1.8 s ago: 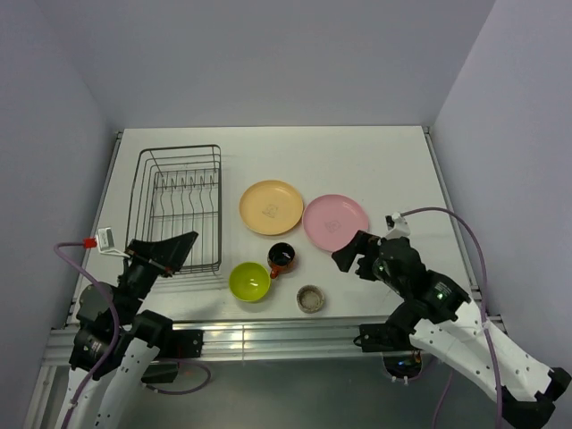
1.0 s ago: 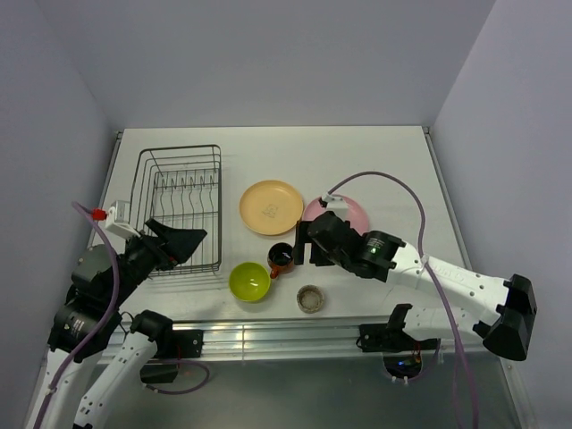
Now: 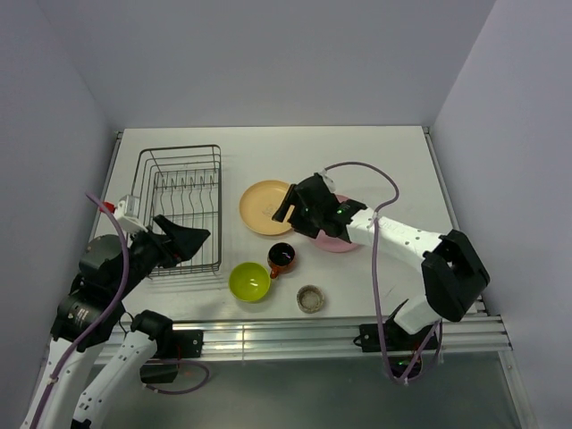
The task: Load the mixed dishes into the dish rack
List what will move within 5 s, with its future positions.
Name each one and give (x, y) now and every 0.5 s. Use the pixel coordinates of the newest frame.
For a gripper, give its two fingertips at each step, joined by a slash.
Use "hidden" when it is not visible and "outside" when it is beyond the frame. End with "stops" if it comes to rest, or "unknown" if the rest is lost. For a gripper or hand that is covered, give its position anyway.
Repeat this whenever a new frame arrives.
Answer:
orange plate: (271, 207) (271, 207) (262, 202) (257, 201) (261, 194) (264, 191) (260, 205) (261, 210) (253, 211) (203, 176) (181, 160)
robot's left gripper: (189, 236)/(208, 230) (195, 226)/(215, 221) (198, 216)/(219, 212) (209, 211)/(232, 211) (235, 214)/(263, 223) (245, 212)/(271, 230) (261, 227)/(282, 251) (254, 228)/(274, 250) (258, 238)/(259, 239) (247, 218)/(251, 221) (189, 173)/(194, 173)
robot's right gripper: (274, 217)/(296, 228) (276, 226)/(295, 237) (274, 219)/(285, 227) (281, 219)/(281, 219) (289, 214)/(289, 214) (296, 205)/(296, 205) (297, 216)/(297, 216) (300, 218)/(300, 218) (293, 213)/(293, 213) (308, 189)/(335, 199) (337, 208)/(367, 218)

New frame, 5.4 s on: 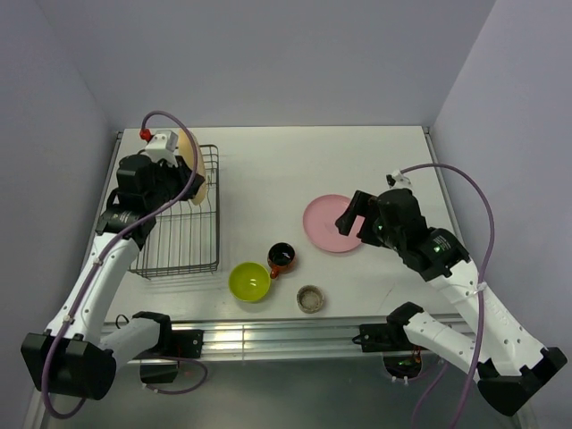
orange plate: (191, 166) (206, 174) (207, 178) (207, 179) (206, 179) (202, 176) (196, 171) (192, 163) (200, 163) (222, 175) (226, 183)
robot's left gripper: (199, 177)/(203, 177) (211, 182)/(214, 182) (211, 187)/(215, 187) (208, 184)/(219, 183) (204, 185)/(219, 182) (205, 182)/(209, 181) (200, 170)/(205, 169) (187, 163)/(192, 162) (210, 179)/(213, 179) (218, 187)/(217, 188) (214, 194)/(211, 194)
robot's right gripper: (338, 222)/(368, 231) (335, 227)/(364, 235) (333, 230)/(362, 239) (330, 235)/(358, 244) (330, 236)/(357, 246) (330, 237)/(358, 247) (330, 237)/(358, 247) (323, 237)/(350, 246) (282, 207)/(298, 215) (262, 197)/(266, 203) (256, 198)/(252, 198)

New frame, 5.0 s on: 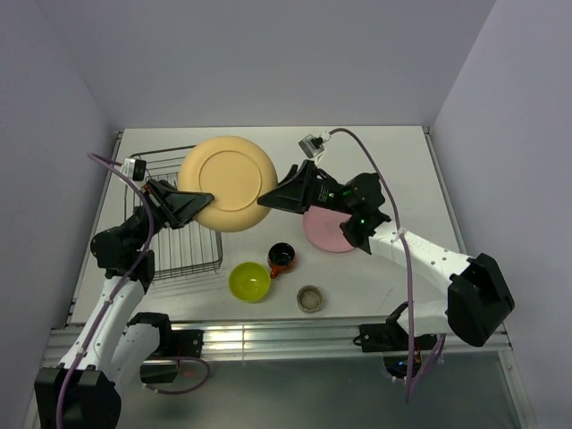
orange plate: (227, 183) (217, 173) (204, 159) (164, 148) (157, 160) (160, 172) (162, 177) (163, 181) (167, 187) (172, 188) (172, 189)
robot's left gripper: (214, 194)/(212, 194) (207, 187)/(201, 186) (151, 204)/(175, 191) (106, 226)/(136, 204) (97, 226)/(128, 203) (99, 226)/(129, 203) (101, 225)/(131, 202) (104, 224)/(134, 202) (108, 223)/(137, 202) (111, 223)/(139, 202) (117, 221)/(144, 202)
robot's right gripper: (257, 199)/(253, 199) (236, 186)/(235, 185) (205, 167)/(207, 168) (158, 159)/(162, 159) (146, 170)/(150, 170) (149, 187)/(153, 187) (148, 189)/(153, 189) (154, 197)/(158, 196) (148, 199)/(173, 193) (163, 207)/(190, 201) (173, 199)/(202, 193)

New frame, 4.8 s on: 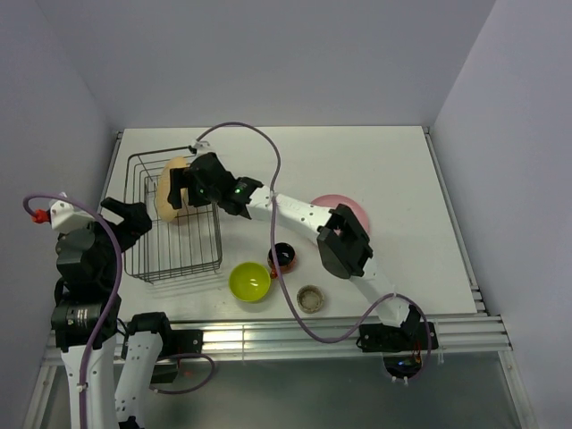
orange plate: (172, 189) (172, 189) (172, 189) (174, 189) (175, 189) (174, 189) (174, 186) (171, 183) (173, 188) (178, 203) (189, 235)
robot's left gripper: (113, 223)/(141, 203) (131, 216)/(157, 201) (159, 198)/(188, 189) (163, 182)/(193, 177) (163, 187)/(191, 187) (167, 182)/(180, 182) (168, 175)/(176, 176) (164, 172)/(171, 172) (160, 165)/(168, 165) (157, 158)/(157, 158) (160, 182)/(189, 178)
robot's right gripper: (169, 201)/(197, 195) (208, 182)/(238, 182) (275, 188)/(303, 193) (288, 198)/(315, 203) (301, 205)/(327, 211) (305, 206)/(330, 213) (310, 203)/(335, 210) (308, 204)/(333, 211) (301, 200)/(326, 206) (290, 198)/(315, 203) (277, 202)/(302, 205)

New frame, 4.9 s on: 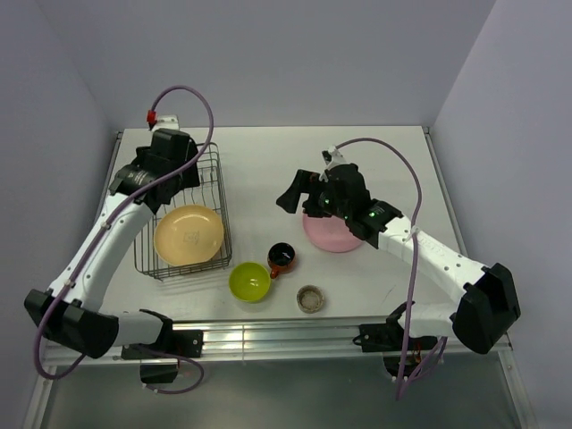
orange plate: (189, 235) (189, 235) (189, 235) (189, 235) (189, 234) (185, 236) (181, 234) (181, 232) (181, 233) (184, 230) (174, 244)
robot's left gripper: (158, 179)/(186, 175) (177, 195)/(198, 192) (203, 203)/(217, 193) (205, 214)/(219, 200) (207, 224)/(219, 212) (211, 215)/(211, 215) (201, 206)/(202, 206) (200, 202)/(200, 202) (196, 207)/(197, 207) (197, 209)/(197, 209) (195, 212)/(195, 212)
robot's right gripper: (278, 201)/(303, 204) (277, 203)/(302, 205) (282, 208)/(308, 210) (289, 207)/(315, 210) (292, 208)/(318, 211) (295, 208)/(321, 211) (290, 210)/(316, 212) (238, 223)/(261, 209) (208, 249)/(227, 229) (192, 247)/(209, 229) (202, 232)/(202, 232)

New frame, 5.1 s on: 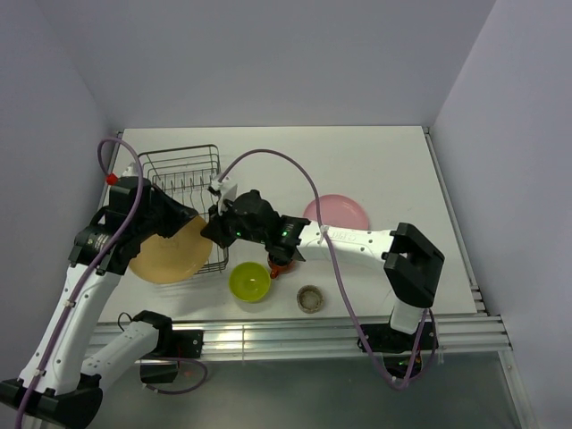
orange plate: (171, 248) (171, 247) (178, 243) (192, 232) (202, 219) (202, 211) (200, 203) (199, 200) (202, 198) (204, 197) (197, 237)
robot's left gripper: (195, 212)/(195, 212) (189, 223)/(205, 208) (190, 227)/(207, 210) (194, 227)/(210, 209) (208, 213)/(211, 209) (204, 207)/(208, 204) (208, 201)/(212, 197) (207, 201)/(210, 198) (209, 197)/(212, 194) (209, 195)/(213, 191) (212, 200)/(219, 191)
robot's right gripper: (202, 232)/(202, 232) (202, 230)/(202, 230) (208, 229)/(209, 229) (226, 230)/(227, 229) (212, 247)/(236, 228) (214, 230)/(247, 203) (199, 257)/(222, 224) (201, 240)/(221, 217) (208, 229)/(222, 215) (210, 225)/(223, 214) (215, 216)/(215, 216)

